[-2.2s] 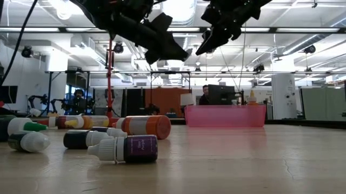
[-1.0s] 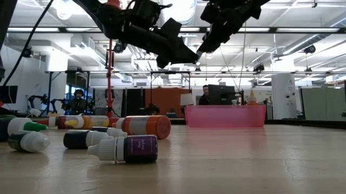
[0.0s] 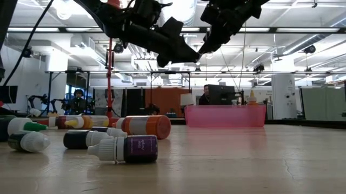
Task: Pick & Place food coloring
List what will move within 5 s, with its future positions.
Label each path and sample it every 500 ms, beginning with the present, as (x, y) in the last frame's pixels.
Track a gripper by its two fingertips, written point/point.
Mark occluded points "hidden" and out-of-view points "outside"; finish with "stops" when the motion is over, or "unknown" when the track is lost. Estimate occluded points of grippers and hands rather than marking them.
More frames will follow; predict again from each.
robot's left gripper: (196, 59)/(198, 57) (178, 82)/(184, 79) (157, 99)/(164, 97) (132, 90)/(140, 88) (115, 92)/(123, 89) (115, 91)/(123, 88) (84, 104)/(92, 102) (54, 102)/(65, 103) (70, 109)/(80, 110) (81, 122)/(91, 124) (96, 120)/(105, 122)
robot's right gripper: (200, 53)/(199, 54) (207, 67)/(207, 67) (205, 92)/(206, 92) (194, 104)/(195, 104) (192, 114)/(193, 114) (191, 112)/(194, 112) (188, 75)/(191, 77) (193, 72)/(196, 74) (197, 78)/(198, 80) (204, 78)/(206, 81) (204, 78)/(206, 80)

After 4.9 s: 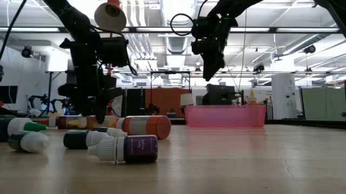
yellow food coloring bottle: (91, 122) (103, 117) (114, 111) (155, 67) (166, 10) hidden hidden (177, 1) (178, 1) (179, 2) (179, 4)
robot's left gripper: (92, 121)/(101, 123) (95, 126)/(103, 129) (107, 122)/(110, 123) (159, 68)/(162, 65) (170, 5)/outside outside outside outside outside outside outside
robot's right gripper: (205, 78)/(207, 80) (203, 78)/(206, 80) (201, 75)/(203, 79) (190, 38)/(195, 45) (191, 8)/(192, 19) outside/(181, 8) outside/(174, 0) outside/(174, 3) outside/(175, 7) outside/(175, 6) (174, 1)/(175, 9)

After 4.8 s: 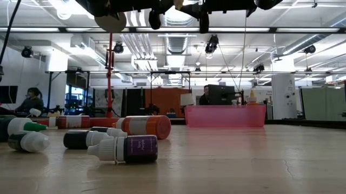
yellow food coloring bottle: (179, 2) (180, 6) (195, 42) hidden hidden hidden hidden hidden hidden hidden hidden
robot's left gripper: outside (182, 4)/outside (173, 42)/(178, 32) (163, 59)/(168, 50) (161, 62)/(166, 53) (159, 72)/(164, 64) (160, 73)/(165, 65) stops
robot's right gripper: (174, 0)/(175, 8) (176, 9)/(177, 16) (192, 44)/(195, 48) (228, 58)/(232, 63) (315, 55)/(321, 60) outside outside outside outside outside outside

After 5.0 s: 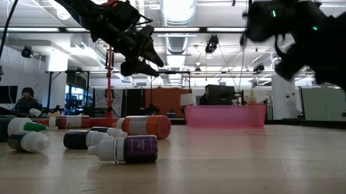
yellow food coloring bottle: hidden hidden hidden hidden hidden hidden hidden hidden hidden (285, 79) (252, 72)
robot's right gripper: outside outside/(341, 48) outside outside outside outside outside outside outside (317, 58)/(315, 58) (250, 52)/(254, 52)

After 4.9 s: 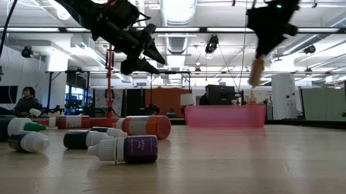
yellow food coloring bottle: (257, 71) (234, 76) (241, 99) (240, 107) (241, 108) (242, 105) stops
robot's left gripper: (159, 71)/(164, 64) (154, 77)/(160, 70) (145, 86)/(151, 79) (145, 86)/(151, 79) (145, 86)/(151, 79) (145, 86)/(151, 80) (145, 86)/(152, 80) (134, 92)/(142, 87) stops
robot's right gripper: (259, 59)/(262, 58) (234, 64)/(238, 65) (238, 90)/(241, 90) (237, 104)/(240, 104) (237, 100)/(242, 101) (239, 88)/(245, 89) (235, 75)/(239, 76) (230, 72)/(232, 73) stops

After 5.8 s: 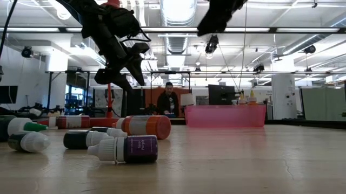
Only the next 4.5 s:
red food coloring bottle: (65, 122) (65, 122) (65, 122) (65, 122) (65, 122) (66, 122) (69, 118) (79, 98) (88, 77) (33, 69)
robot's left gripper: (134, 93)/(143, 87) (135, 92)/(144, 86) (131, 62)/(137, 56) (73, 72)/(81, 69) (50, 99)/(58, 99) (52, 112)/(58, 114) (56, 124)/(62, 127) (66, 122)/(70, 122) (74, 78)/(79, 73) (4, 57)/(12, 52)
robot's right gripper: (198, 30)/(198, 36) (190, 20)/(193, 28) (190, 20)/(193, 29) (190, 21)/(192, 29) (192, 24)/(194, 32) (192, 26)/(194, 34) (193, 33)/(196, 40) (194, 33)/(196, 40) (193, 33)/(197, 42) (194, 35)/(198, 44)

